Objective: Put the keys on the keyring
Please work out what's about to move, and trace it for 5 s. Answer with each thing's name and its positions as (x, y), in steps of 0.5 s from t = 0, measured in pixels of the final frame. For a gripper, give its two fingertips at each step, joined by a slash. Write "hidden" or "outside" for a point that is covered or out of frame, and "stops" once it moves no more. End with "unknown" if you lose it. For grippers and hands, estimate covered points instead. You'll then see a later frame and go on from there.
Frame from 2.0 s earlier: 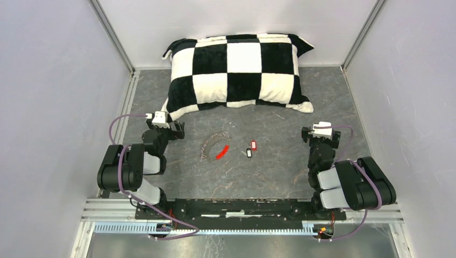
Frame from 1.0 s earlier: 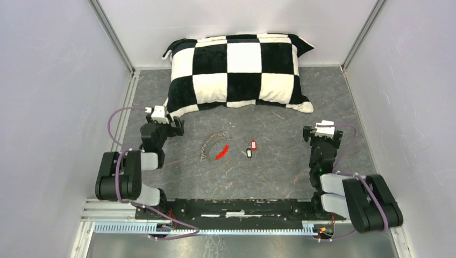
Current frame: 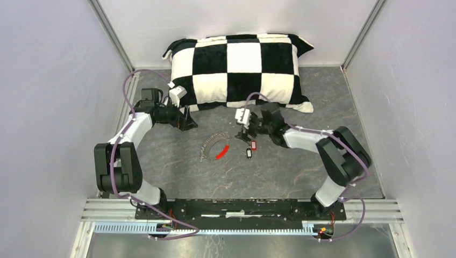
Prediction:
large metal keyring with red handle: (215, 146) (215, 146) (215, 146) (214, 145) (214, 144) (211, 151) (208, 161) (202, 172) (205, 166) stops
robot's left gripper: (186, 118)/(197, 125) (187, 121)/(197, 128) (187, 121)/(196, 129) (187, 122)/(196, 130) (186, 122)/(194, 132) (191, 131)/(193, 150) (196, 145)/(196, 161) (196, 153)/(197, 165) (197, 157)/(197, 162) (197, 158)/(197, 158) (199, 161)/(199, 161)
robot's right gripper: (235, 137)/(239, 121) (231, 144)/(230, 132) (230, 141)/(229, 133) (229, 138)/(229, 137) (228, 137)/(228, 137) (215, 143)/(215, 143) (205, 158)/(205, 158) (199, 158)/(199, 158) (197, 157)/(197, 157) (195, 157)/(195, 157) (208, 155)/(208, 147)

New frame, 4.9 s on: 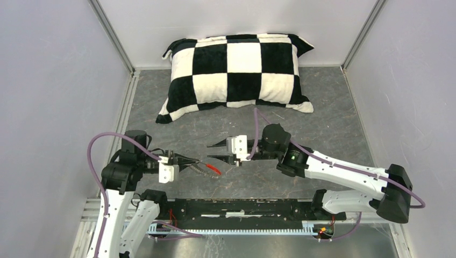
large metal keyring with red handle: (207, 169) (212, 166) (214, 167) (213, 167) (212, 165) (211, 165) (207, 168) (208, 161) (205, 163) (206, 161) (207, 160)
robot's left gripper: (198, 161)/(198, 161) (200, 159)/(200, 159) (200, 159)/(200, 159) (200, 160)/(200, 160) (200, 158)/(200, 158) (200, 159)/(200, 159) (200, 152)/(199, 166) (198, 150)/(198, 163) (200, 151)/(200, 158) (199, 153)/(199, 155) (198, 148)/(198, 153)
robot's right gripper: (208, 155)/(207, 147) (207, 160)/(206, 151) (203, 161)/(203, 154) (203, 161)/(202, 150) (202, 166)/(200, 159) (199, 161)/(199, 158) (199, 153)/(199, 153) (203, 149)/(203, 149) (202, 149)/(202, 149) (202, 151)/(202, 151) (208, 155)/(208, 155)

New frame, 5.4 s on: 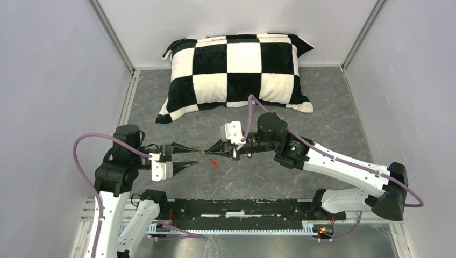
large metal keyring with red handle: (207, 158) (205, 160) (204, 162) (206, 165) (200, 164) (204, 169) (205, 170) (207, 169) (206, 162) (201, 164) (202, 167)
robot's left gripper: (198, 150)/(198, 161) (199, 150)/(199, 159) (199, 150)/(199, 157) (199, 145)/(199, 156) (200, 151)/(200, 154) (201, 156)/(201, 156) (202, 157)/(202, 157) (200, 153)/(200, 153) stops
robot's right gripper: (205, 152)/(205, 152) (203, 149)/(203, 149) (201, 148)/(201, 148) (202, 153)/(202, 153) (199, 154)/(199, 154) (209, 156)/(209, 147) (210, 158)/(210, 149) (219, 158)/(220, 148) (215, 159)/(216, 147) (207, 157)/(208, 147) (202, 152)/(202, 152)

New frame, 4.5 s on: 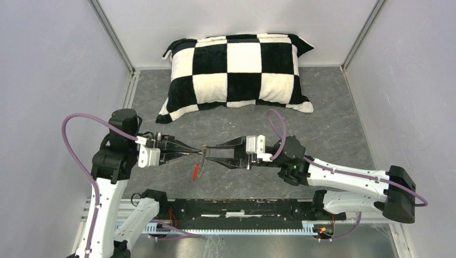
large metal keyring with red handle: (200, 164) (202, 167) (211, 163) (211, 163) (204, 165) (206, 165) (206, 166) stops
robot's right gripper: (206, 157)/(207, 147) (202, 152)/(202, 152) (206, 149)/(206, 149) (206, 151)/(206, 151) (202, 151)/(202, 151) (206, 156)/(207, 145) (221, 162)/(222, 151) (215, 163)/(216, 151) (207, 162)/(207, 152) (203, 159)/(203, 152) (200, 153)/(200, 153)

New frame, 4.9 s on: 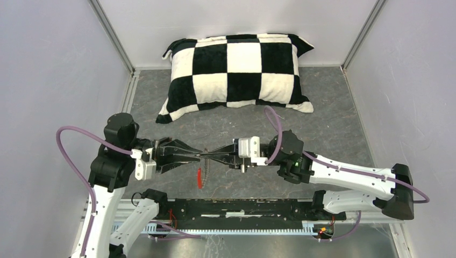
large metal keyring with red handle: (203, 169) (210, 161) (210, 171) (211, 169) (210, 165) (206, 168) (202, 169) (203, 168) (205, 166) stops
robot's left gripper: (202, 153)/(201, 159) (204, 153)/(203, 155) (204, 154)/(204, 157) (204, 155)/(204, 155) (204, 155)/(204, 155) (200, 154)/(200, 154) (201, 156)/(201, 156) (203, 146)/(203, 146) (201, 150)/(201, 150) (201, 152)/(201, 152) (201, 149)/(200, 158)
robot's right gripper: (200, 153)/(200, 153) (204, 153)/(204, 153) (205, 154)/(205, 154) (204, 156)/(204, 156) (219, 154)/(220, 145) (220, 155)/(221, 148) (217, 157)/(218, 146) (208, 153)/(209, 142) (205, 155)/(205, 145) (202, 153)/(201, 147) (207, 149)/(207, 149)

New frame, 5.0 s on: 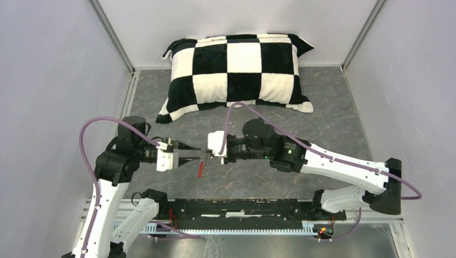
large metal keyring with red handle: (204, 164) (200, 165) (204, 166) (209, 170) (204, 166) (205, 163) (205, 162) (213, 162) (211, 164) stops
robot's right gripper: (205, 150)/(205, 150) (208, 151)/(208, 151) (204, 152)/(204, 152) (203, 155)/(203, 155) (203, 149)/(203, 139) (205, 154)/(205, 146) (202, 150)/(202, 146) (205, 149)/(205, 149) (207, 150)/(207, 150) (204, 152)/(204, 152) (203, 154)/(203, 152)

